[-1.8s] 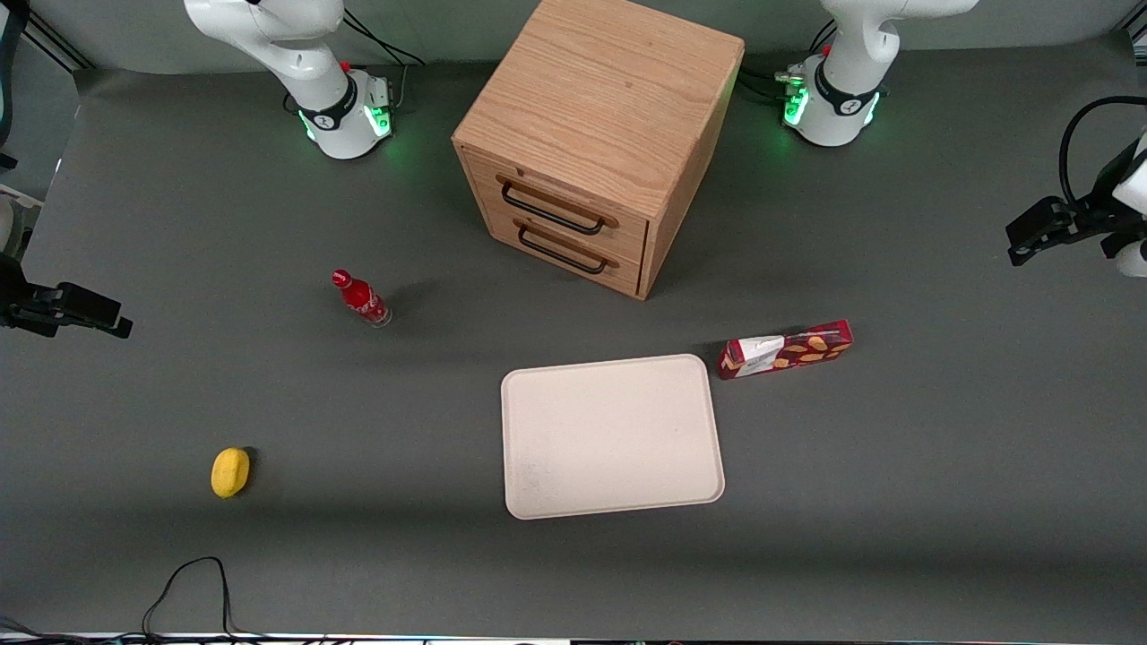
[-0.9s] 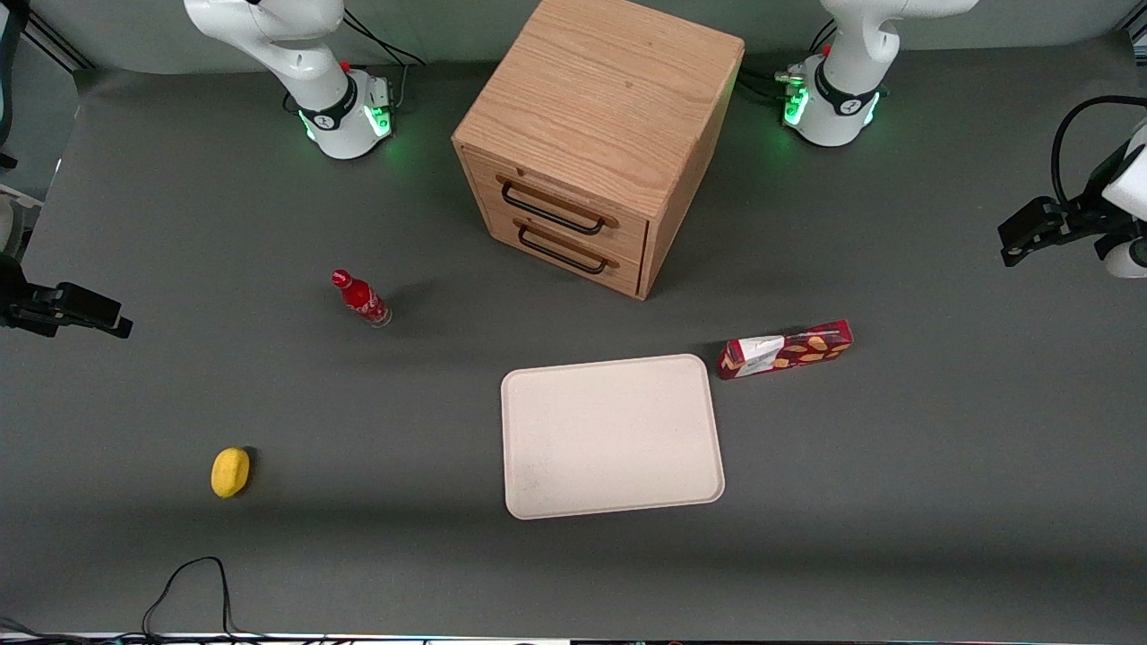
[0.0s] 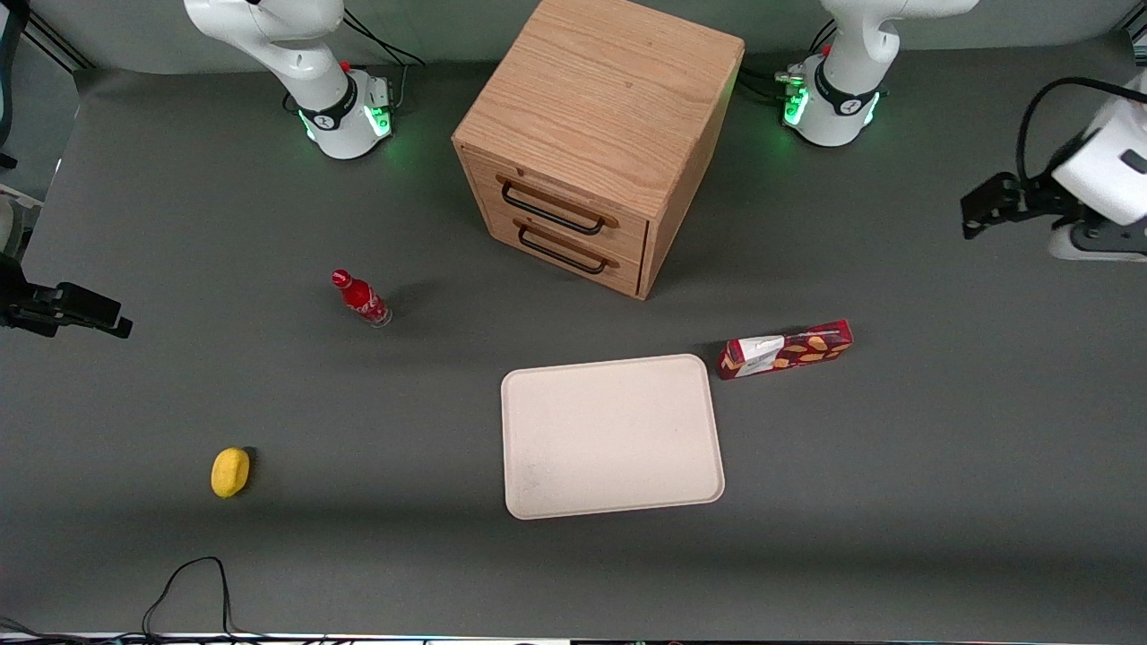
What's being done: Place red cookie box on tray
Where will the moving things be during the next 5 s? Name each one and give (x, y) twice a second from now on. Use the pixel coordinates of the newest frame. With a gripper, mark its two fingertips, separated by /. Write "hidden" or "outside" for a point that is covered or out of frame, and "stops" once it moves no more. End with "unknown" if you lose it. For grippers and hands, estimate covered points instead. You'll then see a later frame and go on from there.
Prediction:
red cookie box: (785, 349) (785, 349) (785, 349) (785, 349) (785, 349) (785, 349) (785, 349) (785, 349) (785, 349) (787, 348) (825, 325)
gripper: (967, 232)/(1050, 234) (827, 179)/(906, 200) (839, 166)/(899, 215) (882, 191)/(906, 259) (844, 244)/(863, 306) (805, 280)/(819, 332) (778, 306)/(791, 353) (777, 318)/(789, 363) (781, 338)/(785, 353) (785, 346)/(785, 348) (828, 322)/(828, 324)

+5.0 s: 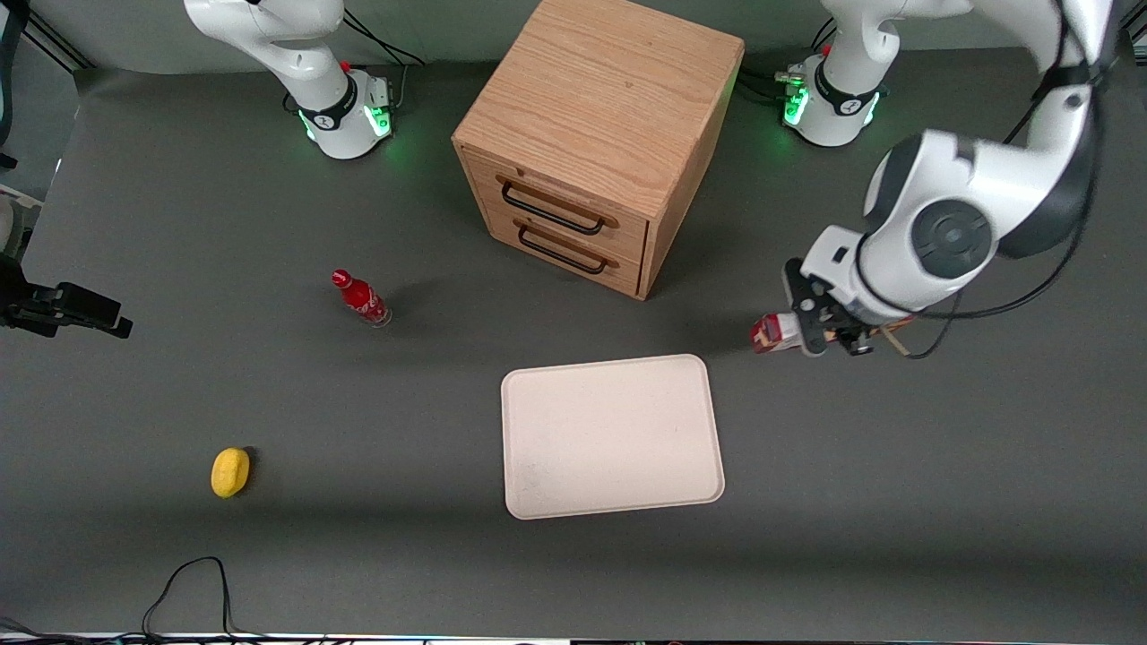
red cookie box: (826, 324) (823, 305) (820, 286) (741, 330) (698, 374) (688, 419) (684, 428) stops
gripper: (830, 320)/(831, 322) (896, 267)/(897, 270) (851, 265)/(852, 267) (735, 316)/(737, 318) (687, 373)/(689, 373) (682, 422)/(684, 422) (682, 428)/(683, 428) (678, 430)/(683, 429) (660, 434)/(704, 426) (697, 419)/(754, 406) (830, 335)/(897, 330)

